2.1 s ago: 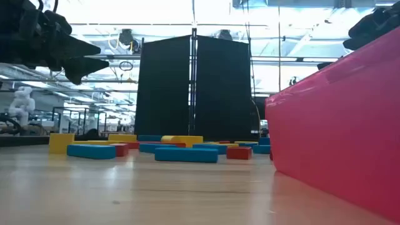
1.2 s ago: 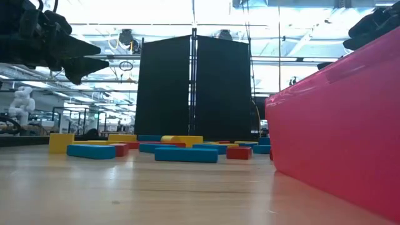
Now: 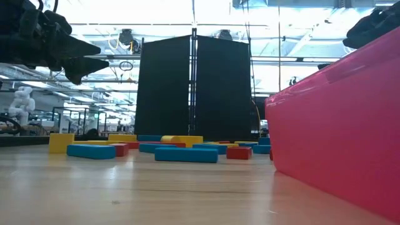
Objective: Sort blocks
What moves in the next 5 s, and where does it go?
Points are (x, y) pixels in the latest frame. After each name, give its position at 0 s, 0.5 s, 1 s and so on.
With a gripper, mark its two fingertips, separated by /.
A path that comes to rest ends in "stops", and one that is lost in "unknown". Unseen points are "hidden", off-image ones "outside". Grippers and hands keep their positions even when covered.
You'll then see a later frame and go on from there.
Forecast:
yellow block: (61, 143) (61, 143) (61, 143) (61, 143) (61, 143) (61, 143) (61, 143) (61, 143) (57, 143) (53, 143) (48, 143)
left gripper: (101, 51)/(109, 64) (101, 50)/(109, 64) (100, 19)/(107, 39) (111, 22)/(112, 42) (105, 51)/(107, 67) (58, 69)/(77, 84) (77, 101)/(81, 99) (64, 124)/(72, 121) (61, 132)/(69, 129) (58, 140)/(66, 137) (46, 147)/(56, 143)
right gripper: (342, 43)/(317, 66) (327, 48)/(311, 71) (319, 49)/(308, 74) (317, 50)/(308, 74) (317, 51)/(307, 74) (314, 52)/(306, 74) stops

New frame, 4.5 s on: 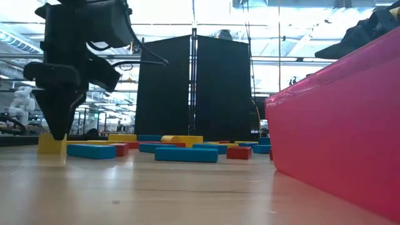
yellow block: (53, 143) (48, 143) (48, 141) (111, 103) (189, 49) (222, 17) (229, 3) hidden hidden hidden hidden
left gripper: (58, 140)/(66, 137) (46, 147)/(56, 143) (40, 149)/(52, 145) (108, 109)/(115, 106) (194, 48)/(193, 51) (227, 13)/(225, 21) (231, 2)/(231, 10) (234, 0)/(233, 4) stops
right gripper: (314, 54)/(306, 76) (314, 55)/(306, 76) (313, 55)/(306, 76) (312, 48)/(305, 72) (310, 35)/(304, 60) (289, 15)/(285, 29) (258, 0)/(255, 3) outside (234, 0)/(233, 2) stops

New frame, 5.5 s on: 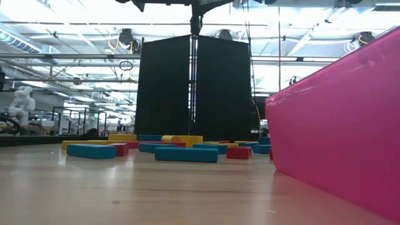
left gripper: (236, 0)/(235, 1) (235, 0)/(234, 0) (234, 0)/(232, 2) (231, 0)/(229, 15) (226, 5)/(224, 33) (219, 18)/(215, 44) (213, 30)/(205, 54) (205, 54)/(195, 72) (194, 95)/(182, 101) (189, 120)/(175, 120) (190, 129)/(178, 127)
right gripper: (234, 0)/(234, 0) (230, 0)/(230, 0) (226, 0)/(226, 1) (235, 0)/(234, 1) (251, 0)/(250, 0) outside outside outside outside outside outside

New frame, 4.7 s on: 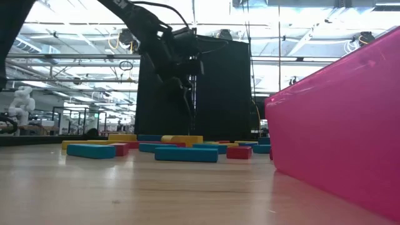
yellow rectangular block: (188, 141) (188, 141) (188, 141) (188, 135) (199, 103) (223, 37) (226, 31) (226, 31) (227, 30) (230, 26) (240, 26)
left gripper: (191, 121)/(177, 122) (189, 134)/(179, 131) (184, 140)/(187, 139) (186, 137)/(188, 134) (199, 106)/(199, 104) (227, 36)/(223, 38) (231, 32)/(225, 32) (231, 32)/(225, 32) (232, 32)/(226, 31) (235, 28)/(229, 28) (233, 31)/(226, 31)
right gripper: outside outside outside outside outside (288, 34)/(298, 45) outside outside (235, 23)/(237, 25) (233, 20)/(232, 22) (243, 20)/(242, 21)

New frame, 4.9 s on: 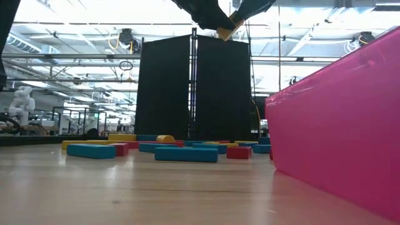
yellow rectangular block: (230, 26) (281, 24) (332, 22) hidden hidden hidden hidden hidden hidden hidden hidden
yellow cylinder block: (166, 140) (166, 140) (166, 140) (166, 140) (166, 140) (166, 140) (166, 140) (165, 140) (165, 140) (181, 114) (208, 43)
left gripper: (235, 29)/(229, 29) (223, 38)/(217, 39) (211, 48)/(206, 49) (205, 55)/(200, 55) (206, 57)/(199, 57) (199, 65)/(189, 65) (178, 89)/(171, 87) (164, 115)/(172, 114) (149, 141)/(174, 140) (174, 117)/(184, 114) (209, 44)/(209, 46)
right gripper: (233, 21)/(232, 22) (284, 16)/(280, 17) (335, 10)/(328, 12) outside outside outside outside outside outside outside outside

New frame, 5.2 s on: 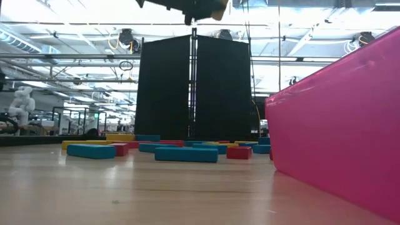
left gripper: (224, 7)/(219, 12) outside outside outside outside outside outside (199, 0)/(202, 2) (153, 0)/(157, 10) (146, 24)/(144, 36) (136, 75)/(136, 78)

